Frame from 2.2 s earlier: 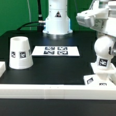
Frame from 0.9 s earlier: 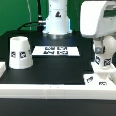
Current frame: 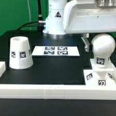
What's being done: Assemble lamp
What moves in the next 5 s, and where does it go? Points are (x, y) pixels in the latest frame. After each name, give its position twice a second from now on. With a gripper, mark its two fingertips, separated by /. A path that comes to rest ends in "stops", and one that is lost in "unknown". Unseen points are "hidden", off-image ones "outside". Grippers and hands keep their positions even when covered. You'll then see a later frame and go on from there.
white lamp bulb: (103, 49) (103, 50) (103, 51) stops
white lamp base: (101, 75) (101, 77) (102, 77) stops
gripper: (92, 50)/(114, 49) (92, 51)/(114, 52) (93, 51)/(114, 54) (91, 50)/outside (92, 49)/outside (94, 51)/(115, 47) (103, 51)/(113, 46) (104, 52)/(102, 47) (110, 52)/(99, 47) (110, 53)/(100, 48) (106, 53)/(101, 48)

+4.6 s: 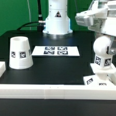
white lamp bulb: (104, 51) (103, 51) (104, 51) (103, 49) (98, 47) (92, 47) stops
white lamp base: (101, 78) (101, 78) (100, 77) (96, 75) (92, 75) (89, 75) stops
gripper: (110, 53)/(100, 48) (105, 53)/(102, 48) (101, 52)/(107, 49) (96, 49)/(110, 47) (92, 49)/(112, 47) (88, 38)/(110, 37) (75, 26)/(97, 26) (59, 25)/(81, 25) (35, 27)/(57, 27) (18, 27)/(40, 25) (14, 28)/(35, 27)

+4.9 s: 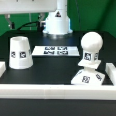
white lamp shade: (21, 53) (21, 53) (21, 53) (22, 52) (25, 50) (28, 48) (46, 30) (46, 31) (66, 18) (85, 12) (92, 28)
gripper: (14, 28)/(36, 27) (19, 32)/(39, 30) (20, 39)/(40, 36) (24, 41)/(37, 39) (29, 40)/(31, 40) (33, 36)/(34, 36) (53, 13)/(55, 13) (52, 15)/(54, 15) outside outside (103, 10)/(105, 10)

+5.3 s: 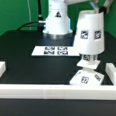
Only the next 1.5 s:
white lamp base: (88, 75) (85, 75) stops
white lamp shade: (90, 33) (87, 44) (86, 51) (86, 51)
gripper: (98, 16)/(100, 16) (97, 26)/(98, 26) (93, 28)/(102, 27) (88, 24)/(111, 19)

